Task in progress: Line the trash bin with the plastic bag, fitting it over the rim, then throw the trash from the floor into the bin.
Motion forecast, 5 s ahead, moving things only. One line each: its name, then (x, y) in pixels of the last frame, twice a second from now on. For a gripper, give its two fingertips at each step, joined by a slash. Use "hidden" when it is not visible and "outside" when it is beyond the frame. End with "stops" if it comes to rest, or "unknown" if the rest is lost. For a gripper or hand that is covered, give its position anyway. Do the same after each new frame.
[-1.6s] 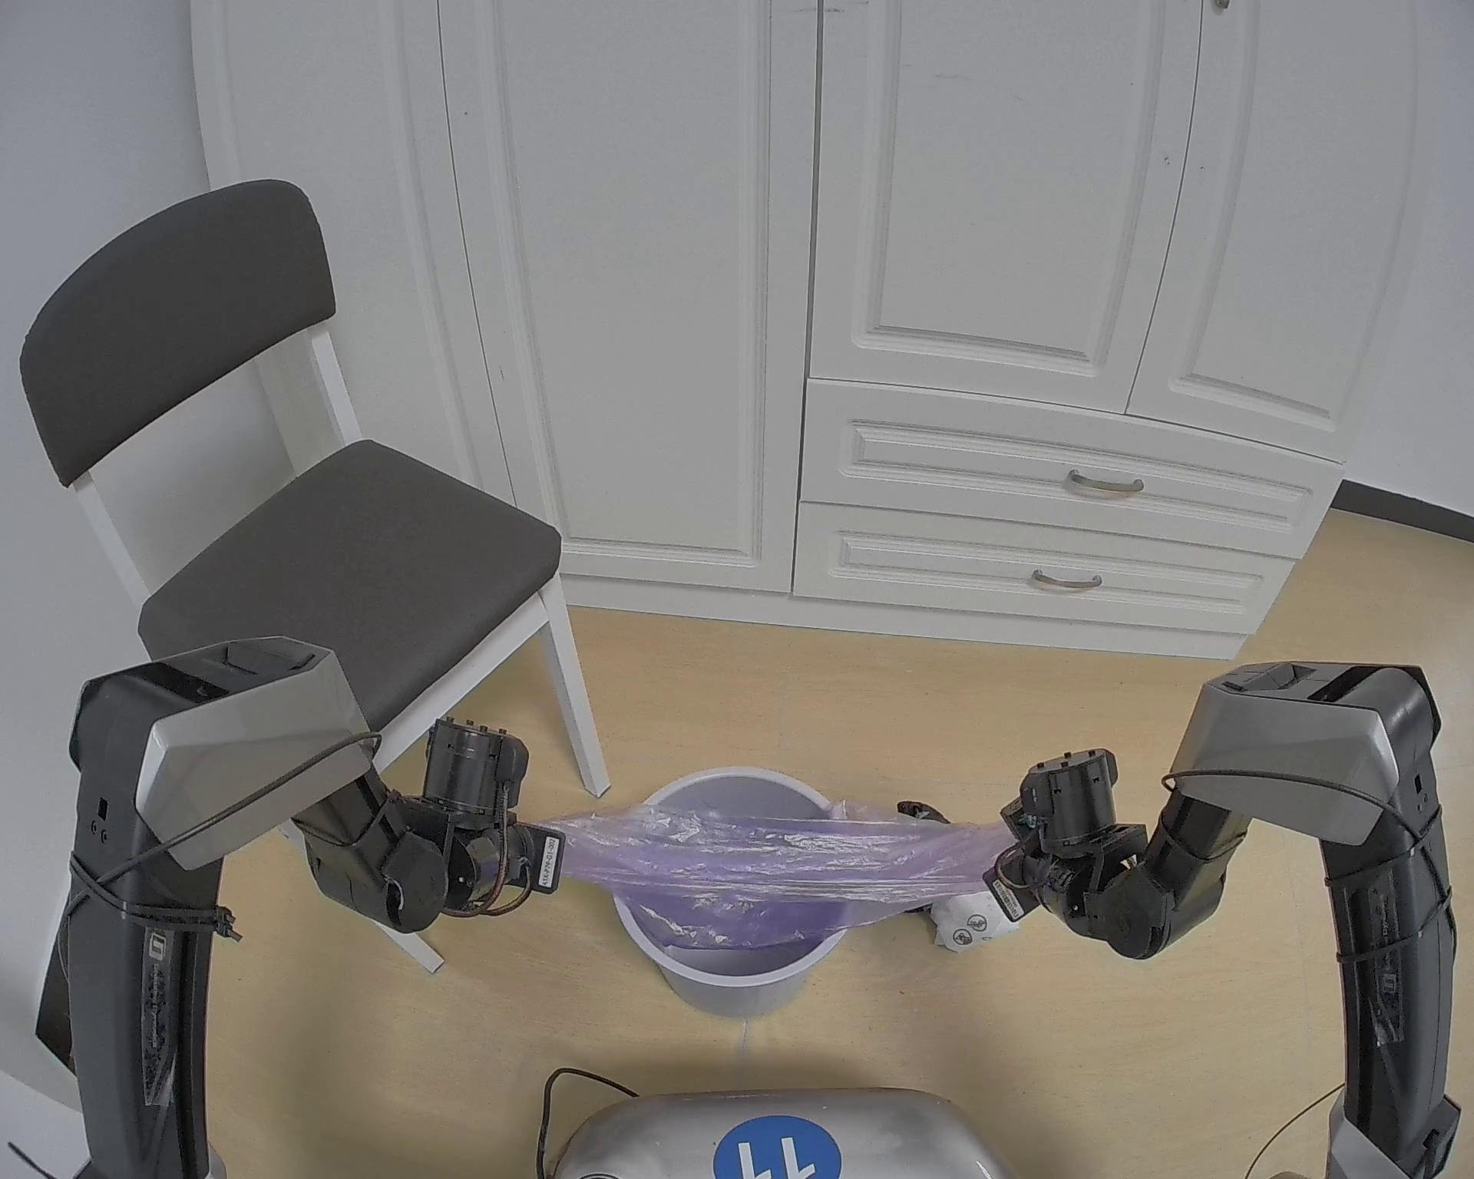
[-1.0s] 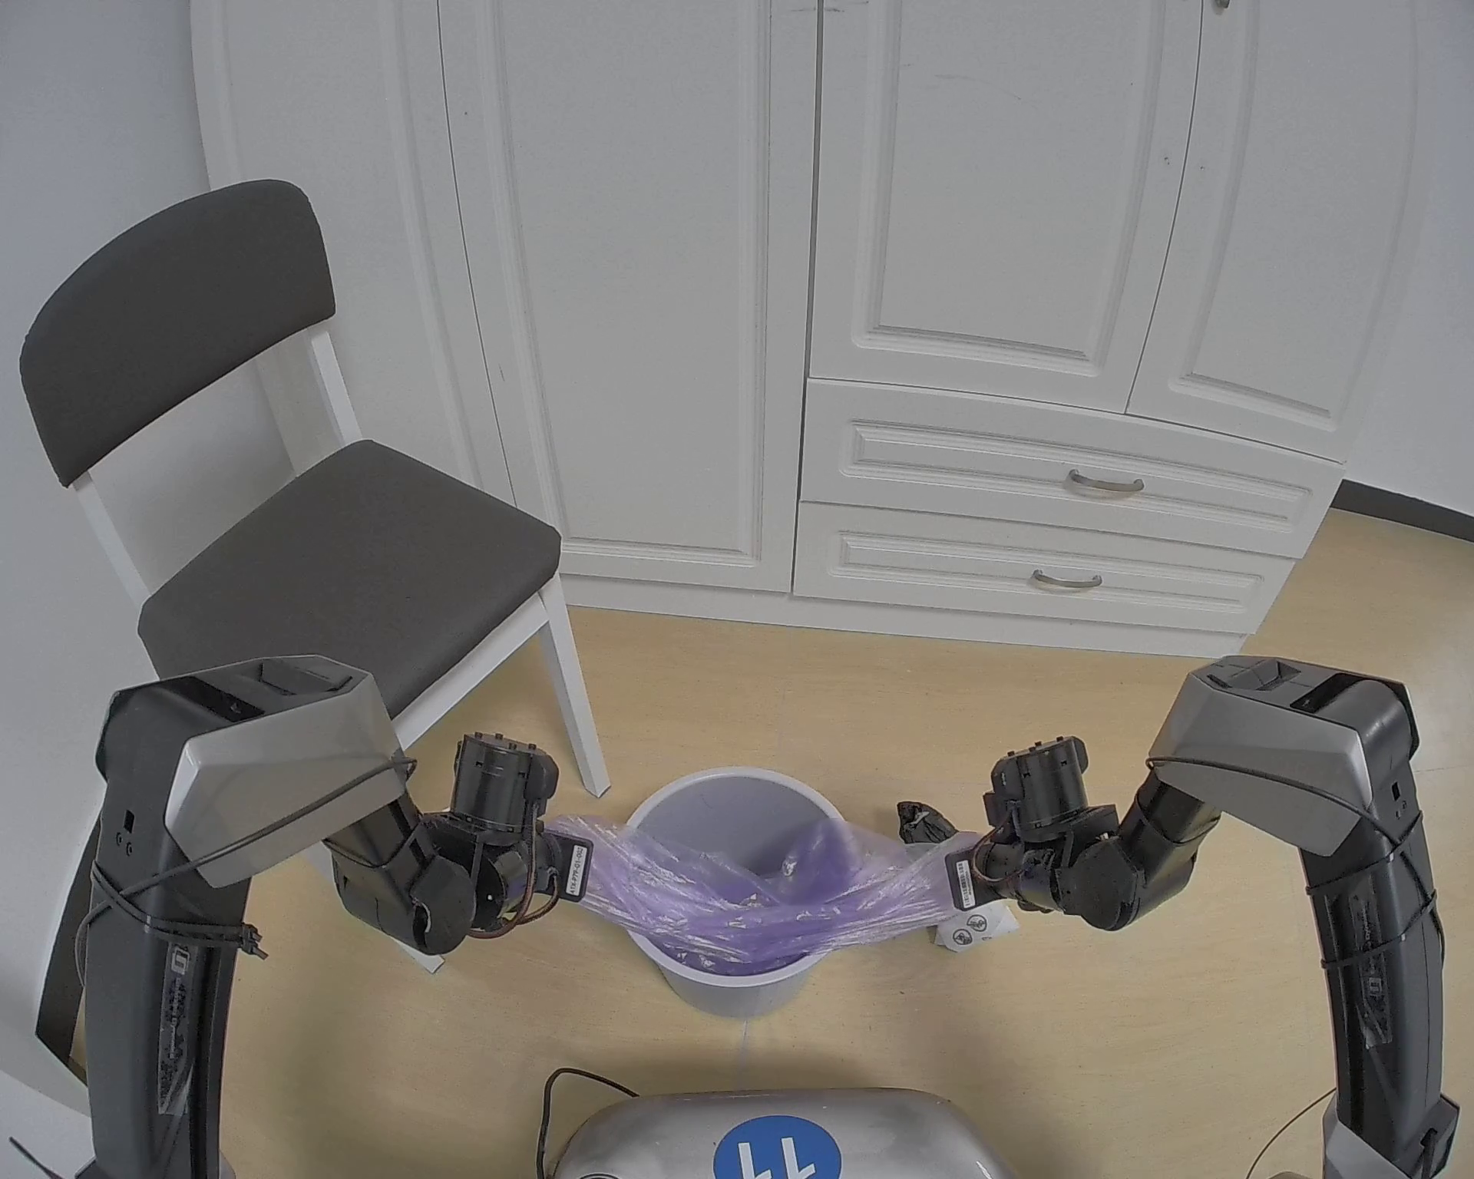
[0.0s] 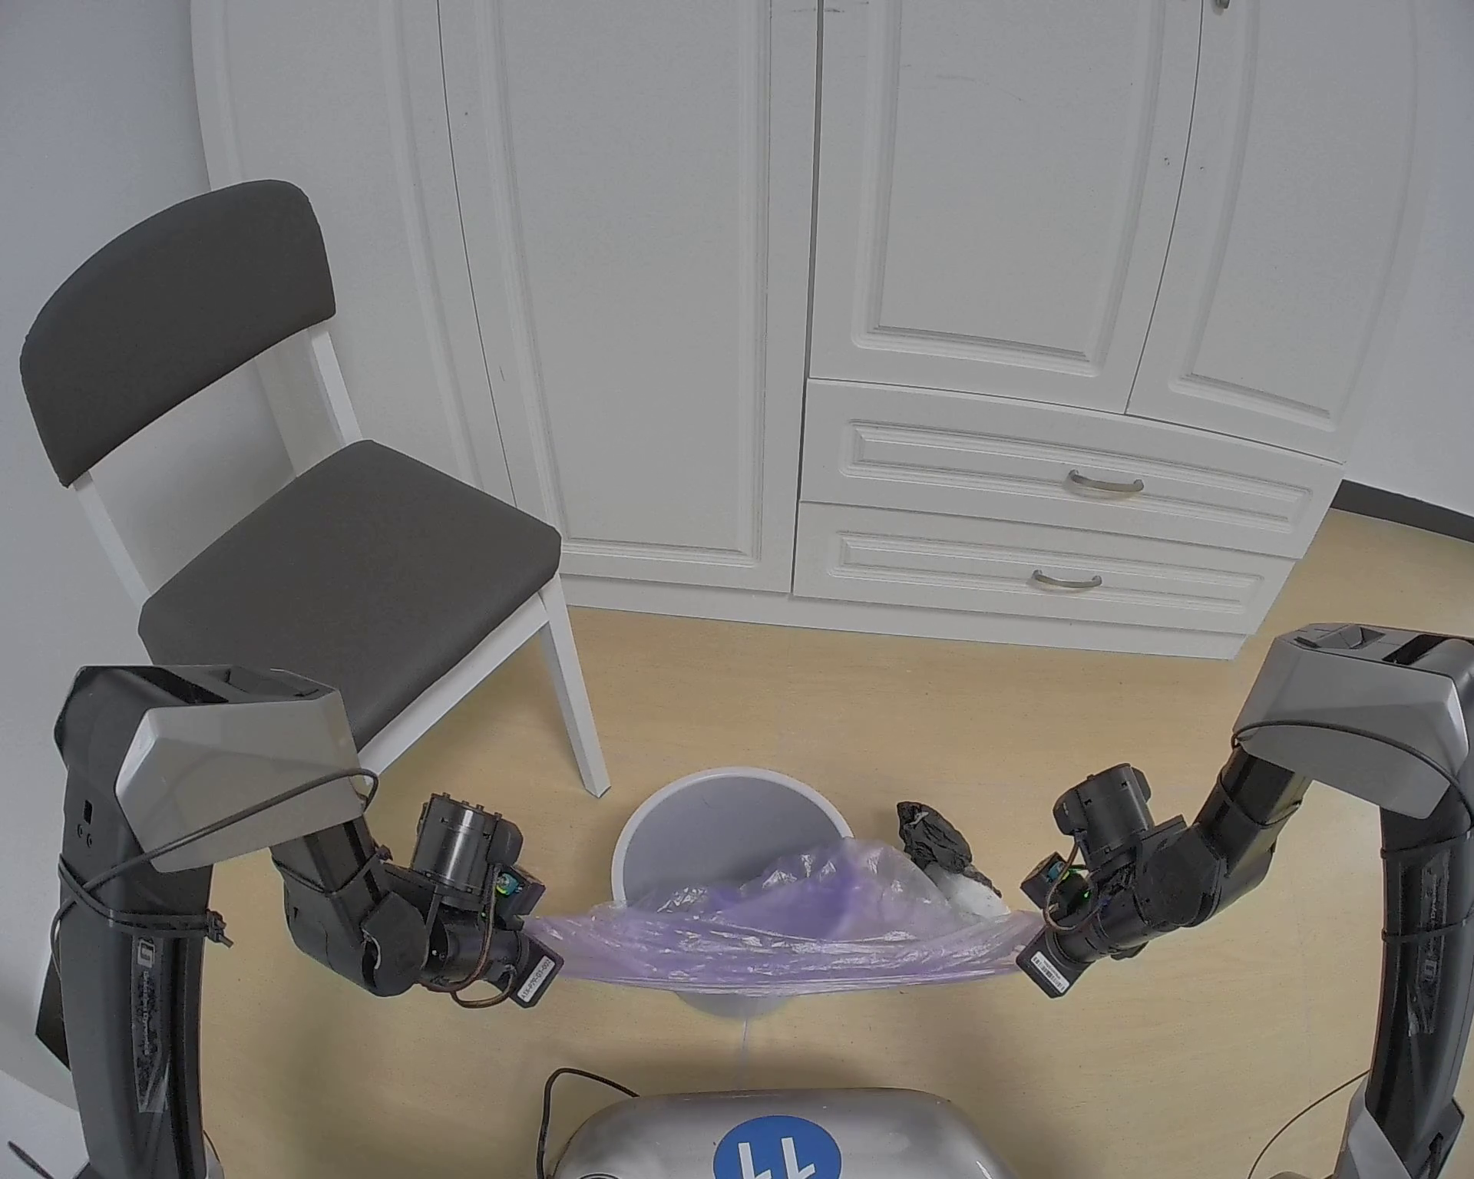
purple plastic bag: (788, 928) (783, 929) (779, 930) (782, 917) (785, 925) (782, 946) (786, 957) (797, 954) (780, 941) (738, 917) (727, 901)
robot's left gripper: (523, 937)/(528, 941) (519, 942)/(523, 946) (526, 947)/(531, 950) (508, 936)/(513, 940) (513, 938)/(517, 942) (519, 964)/(523, 968) (529, 963)/(534, 967) (570, 931)/(576, 934) (555, 914)/(560, 916) (501, 880)/(506, 881) (480, 870)/(485, 872)
robot's right gripper: (1040, 950)/(1043, 946) (1038, 954)/(1041, 951) (1028, 939)/(1031, 935) (1033, 928)/(1036, 923) (1039, 934)/(1041, 929) (1025, 942)/(1031, 929) (987, 987)/(1039, 897) (988, 974)/(1058, 890) (976, 976)/(1051, 896) (929, 948)/(1007, 884) (902, 939)/(982, 880)

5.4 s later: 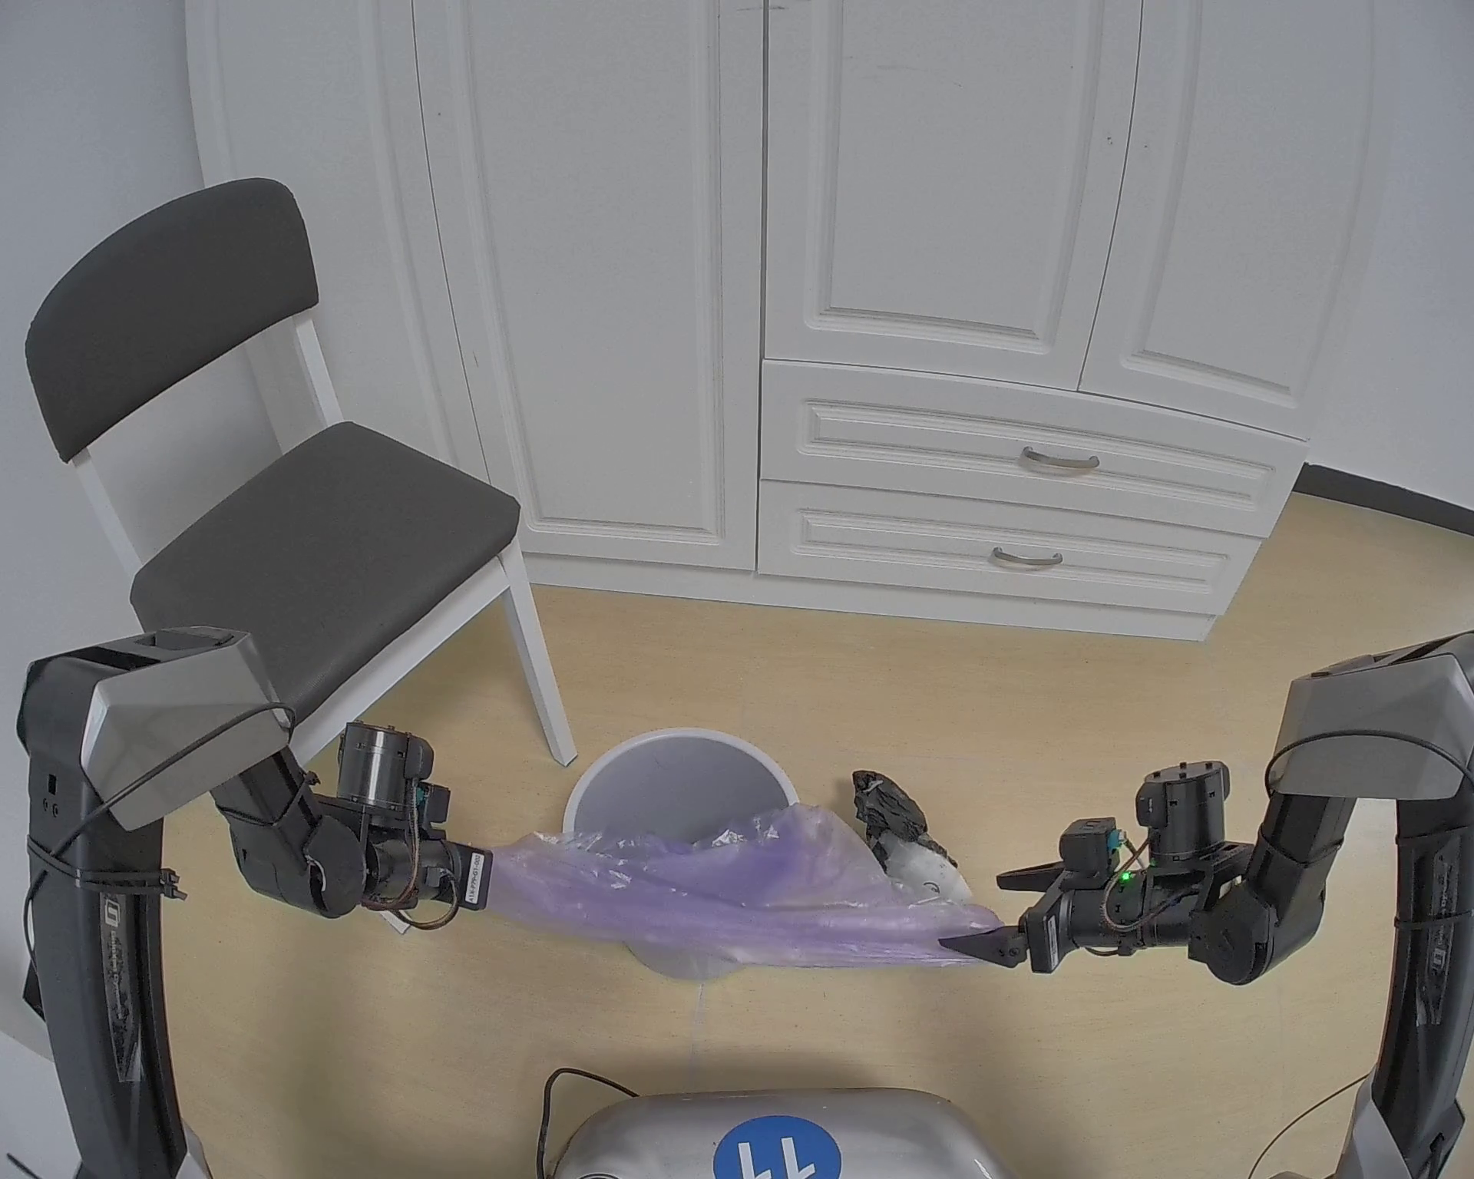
purple plastic bag: (735, 893) (719, 928) (700, 933) (681, 950) (677, 951) (683, 947) (683, 945) (681, 943) (684, 937) (699, 929) (710, 917)
robot's left gripper: (466, 861)/(471, 862) (449, 876)/(454, 878) (467, 859)/(472, 860) (486, 862)/(491, 864) (520, 836)/(525, 837) (546, 811)/(552, 812) (546, 808)/(552, 809) (543, 802)/(549, 803) (525, 793)/(530, 793) (521, 812)/(526, 812) (493, 842)/(551, 845)
robot's right gripper: (944, 939)/(999, 884) (976, 924)/(1024, 878) (938, 902)/(1012, 844) (776, 1011)/(855, 915) (636, 1050)/(710, 946) (592, 1044)/(664, 952) (563, 985)/(646, 909) (630, 954)/(680, 913) (684, 861)/(689, 857) (718, 805)/(723, 802) (711, 781)/(716, 778)

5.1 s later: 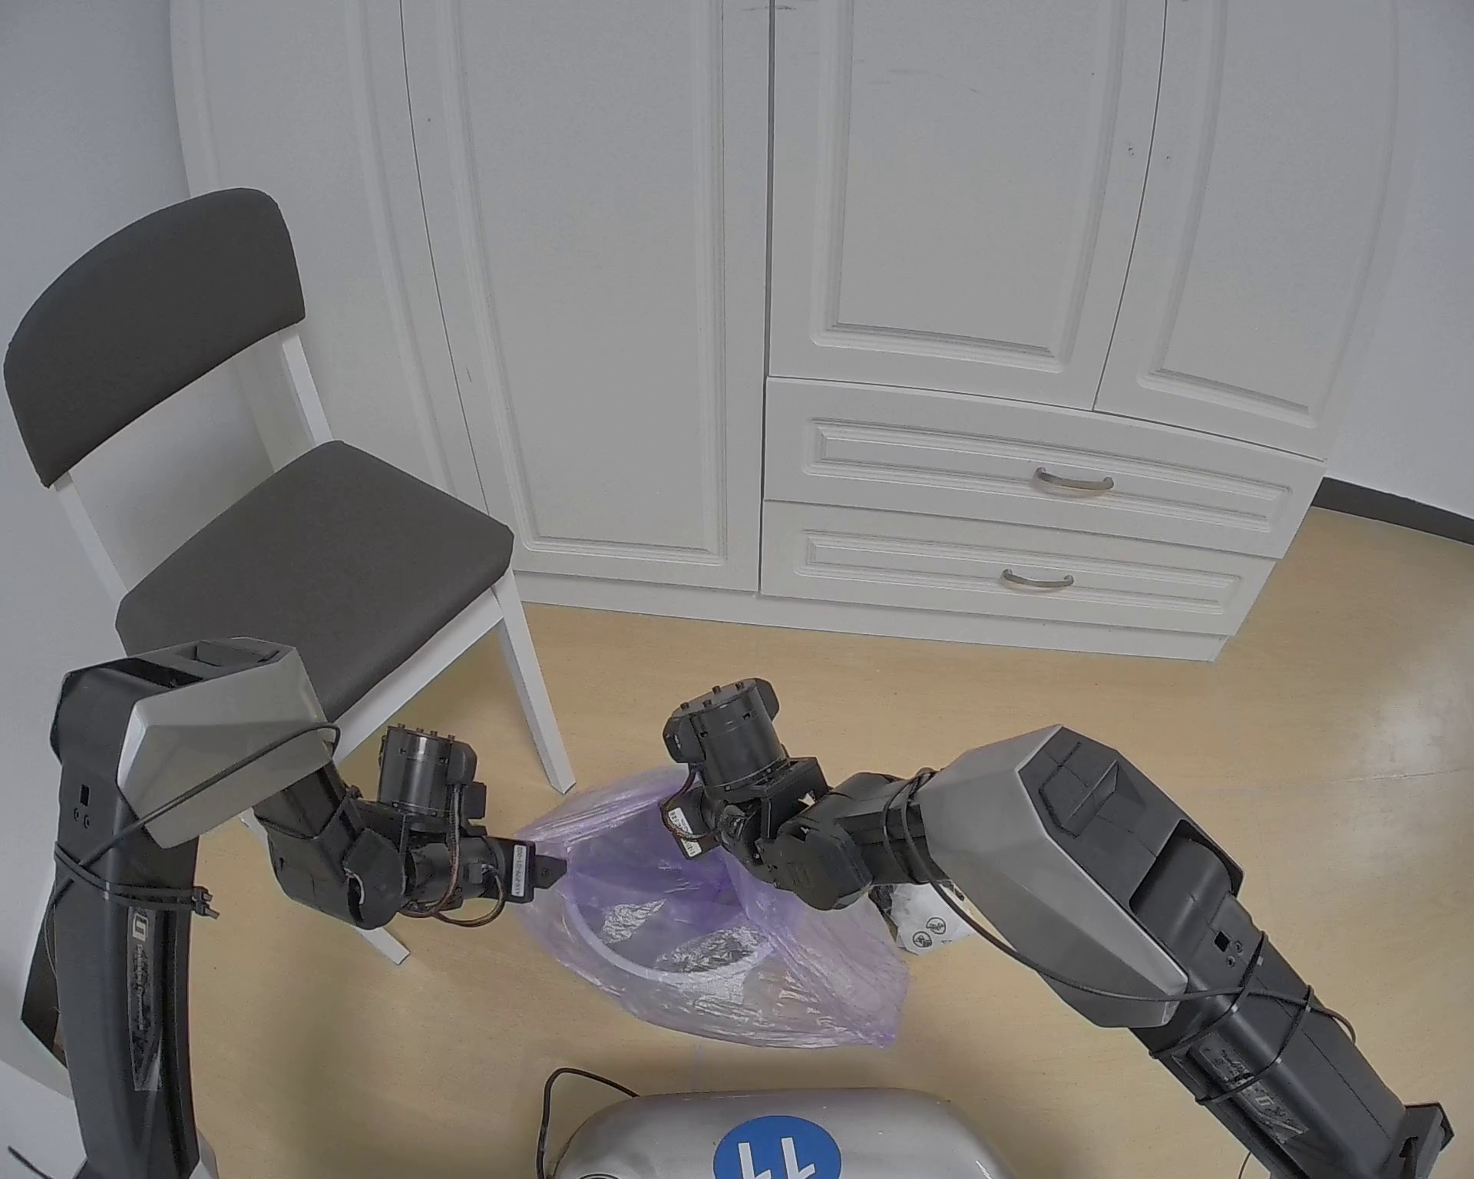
purple plastic bag: (712, 914) (703, 887) (706, 889) (708, 892) (702, 893) (700, 891) (699, 888) (698, 885) (700, 882) (709, 893) (707, 900)
robot's left gripper: (474, 849)/(558, 861) (467, 856)/(555, 883) (485, 826)/(577, 859) (496, 826)/(591, 864) (560, 783)/(572, 788) (568, 787)/(573, 789) (568, 776)/(574, 778) (566, 762)/(571, 763) (561, 754)/(566, 755) (580, 788)/(585, 789) (588, 790)/(594, 791)
robot's right gripper: (710, 780)/(714, 777) (689, 730)/(694, 728) (657, 749)/(697, 729) (632, 777)/(726, 726) (641, 791)/(736, 733) (710, 943)/(796, 868) (666, 894)/(752, 826) (704, 883)/(777, 821) (742, 812)/(746, 809) (771, 834)/(776, 831) (763, 851)/(767, 848)

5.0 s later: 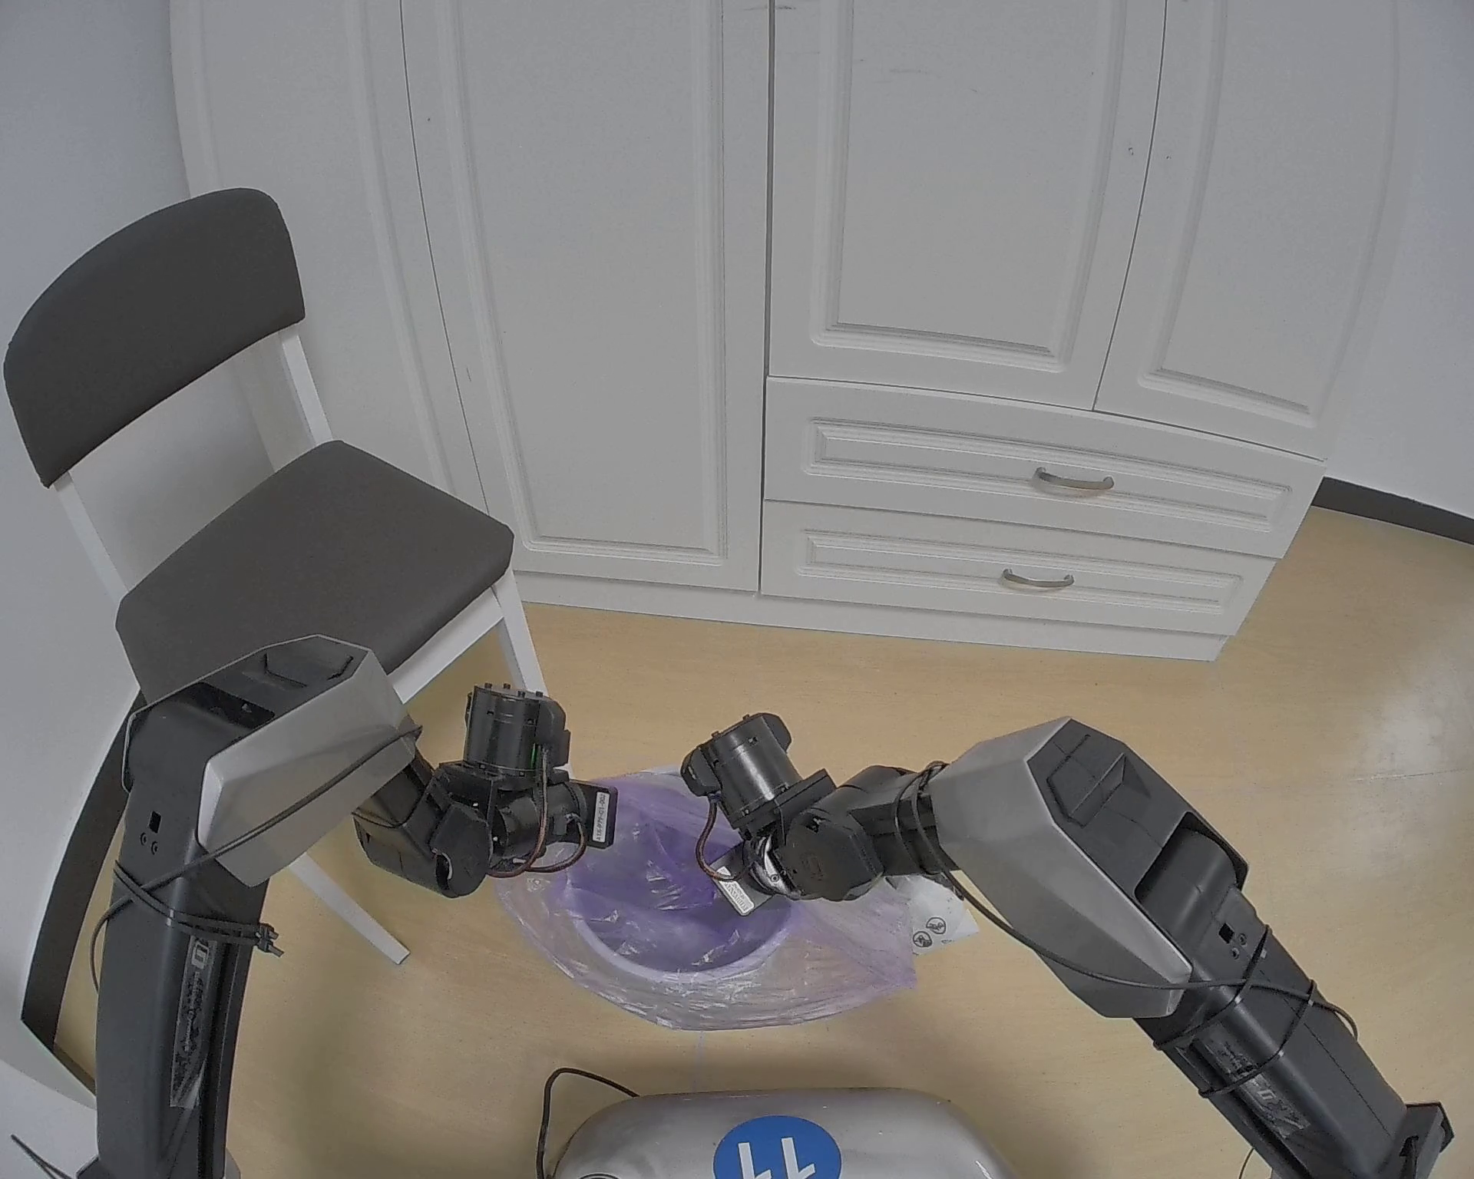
purple plastic bag: (707, 900) (701, 885) (695, 870) (694, 863) (702, 867) (707, 875) (709, 887) (691, 875) (696, 868) stops
robot's left gripper: (588, 790)/(594, 791) (586, 761)/(592, 761) (565, 754)/(570, 754) (542, 756)/(548, 756) (506, 771)/(594, 762) (509, 772)/(597, 765) (517, 765)/(606, 757) (500, 744)/(586, 723) (494, 758)/(580, 736) (495, 796)/(586, 786) (524, 762)/(621, 787)
robot's right gripper: (763, 851)/(767, 848) (768, 744)/(773, 742) (780, 731)/(785, 730) (766, 721)/(770, 720) (730, 747)/(822, 720) (772, 791)/(866, 749) (725, 813)/(820, 770) (796, 838)/(884, 791) (824, 797)/(912, 758) (799, 729)/(889, 710) (780, 762)/(870, 746)

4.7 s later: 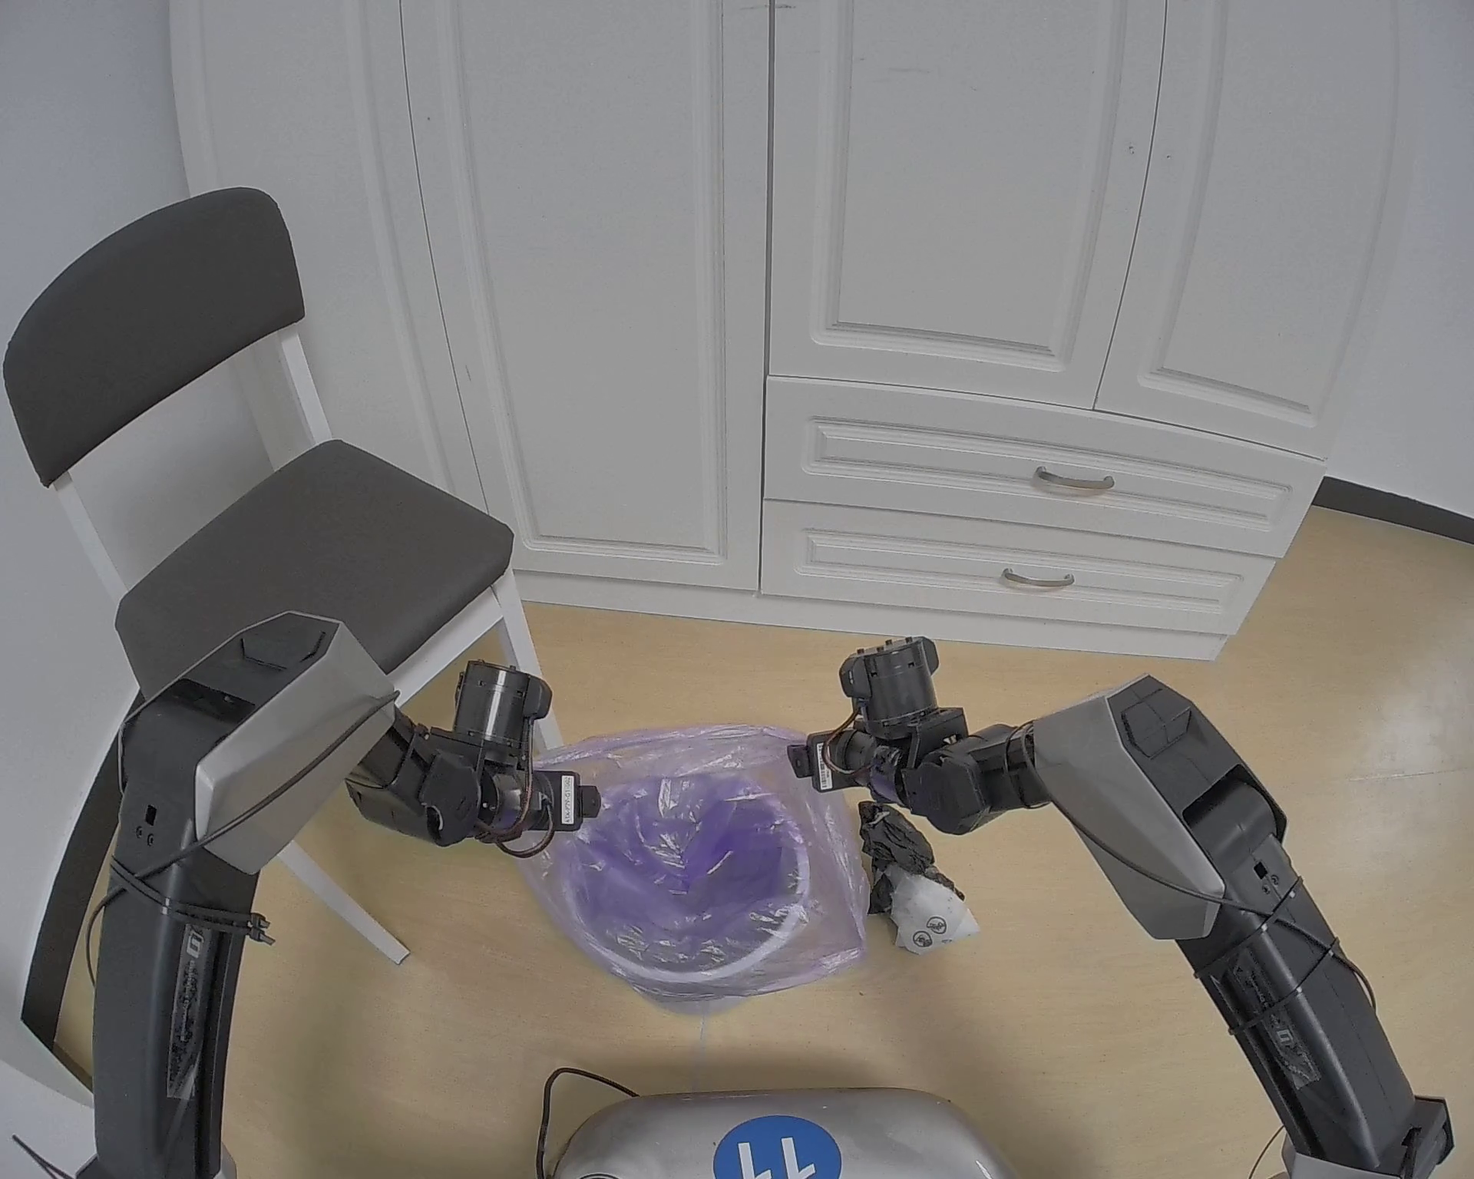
robot's left gripper: (499, 795)/(593, 798) (535, 748)/(631, 786) (598, 677)/(686, 736) (664, 672)/(705, 708) (689, 699)/(694, 702) (676, 692)/(681, 694) (633, 660)/(709, 683) (600, 685)/(691, 718) (556, 714)/(648, 750) (490, 742)/(579, 776) (472, 724)/(559, 738)
robot's right gripper: (797, 749)/(886, 733) (767, 756)/(859, 741) (762, 723)/(857, 713) (760, 733)/(857, 721) (755, 765)/(853, 747) (769, 812)/(866, 780) (755, 827)/(852, 793) (784, 831)/(877, 788) (812, 777)/(901, 741) (823, 767)/(908, 737) (830, 766)/(915, 744)

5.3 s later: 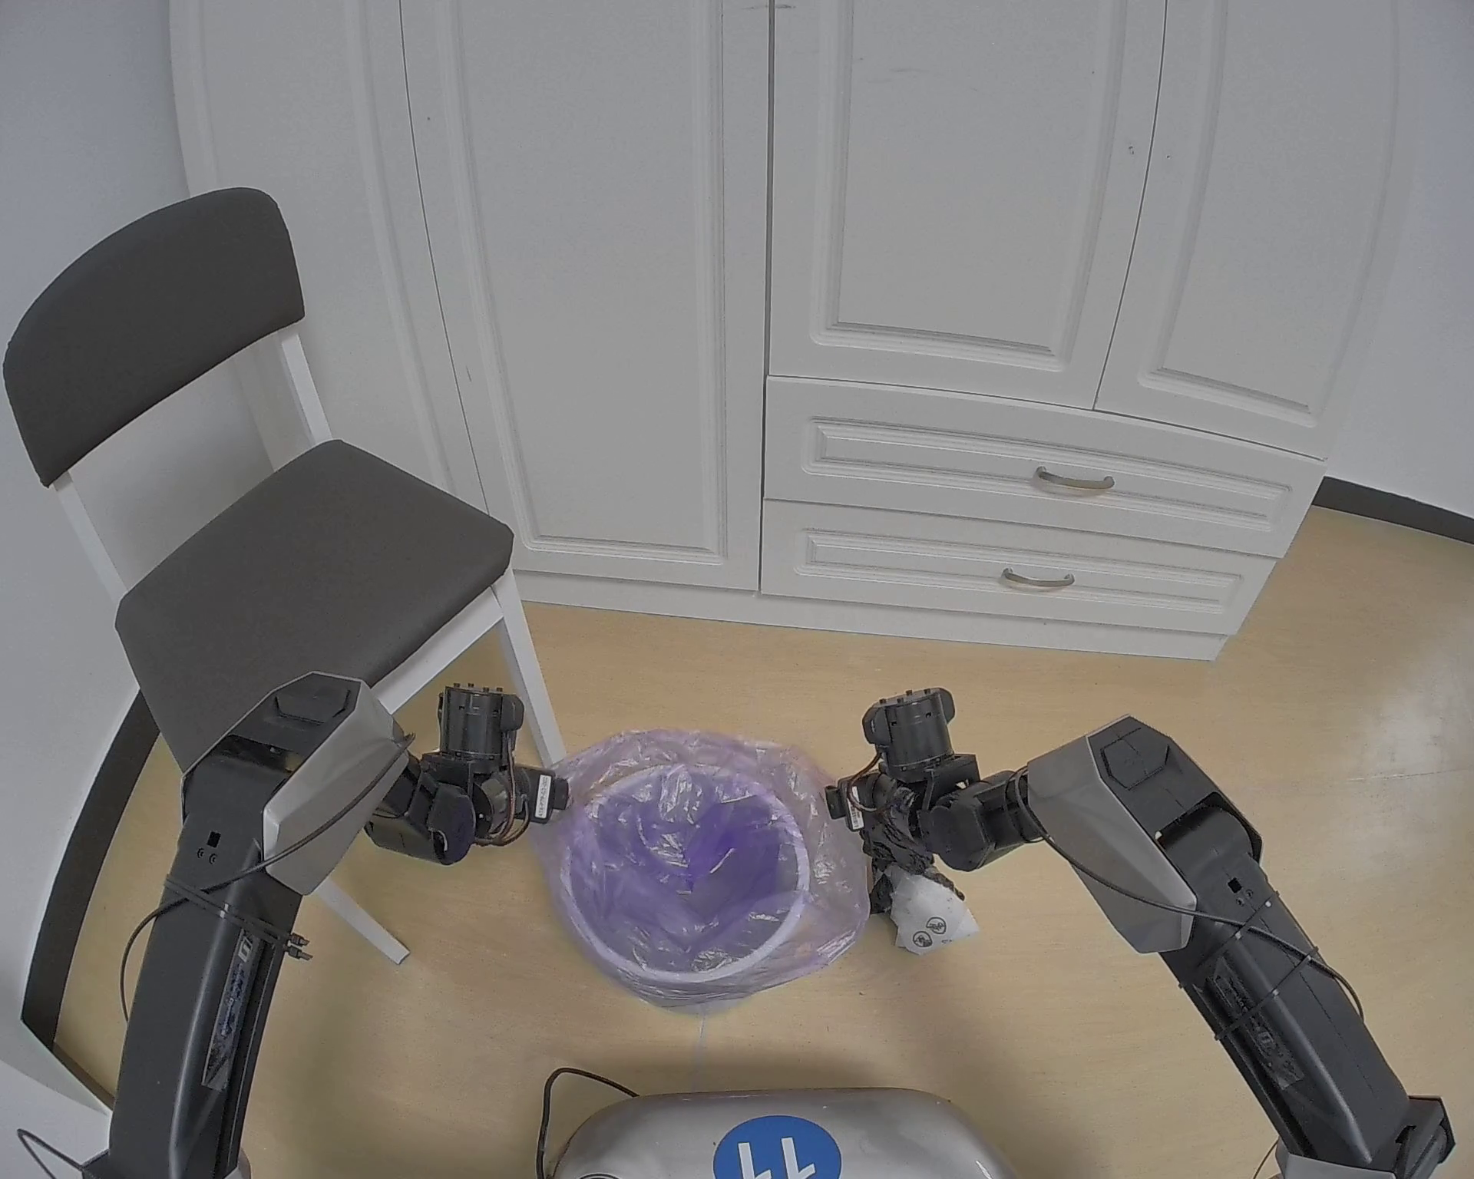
robot's left gripper: (472, 764)/(556, 780) (450, 791)/(535, 810) (441, 809)/(530, 830) (428, 808)/(521, 830) (423, 799)/(517, 820) (439, 833)/(531, 868) (485, 890)/(566, 943) (515, 875)/(590, 928) (498, 854)/(568, 910) (476, 815)/(556, 870) (469, 829)/(553, 874)
robot's right gripper: (836, 789)/(920, 765) (843, 798)/(928, 775) (863, 802)/(950, 766) (846, 926)/(923, 861) (774, 881)/(849, 815) (782, 848)/(862, 790) (837, 804)/(928, 760) (874, 784)/(965, 745) (883, 779)/(974, 742) (892, 780)/(987, 745) (901, 795)/(999, 766)

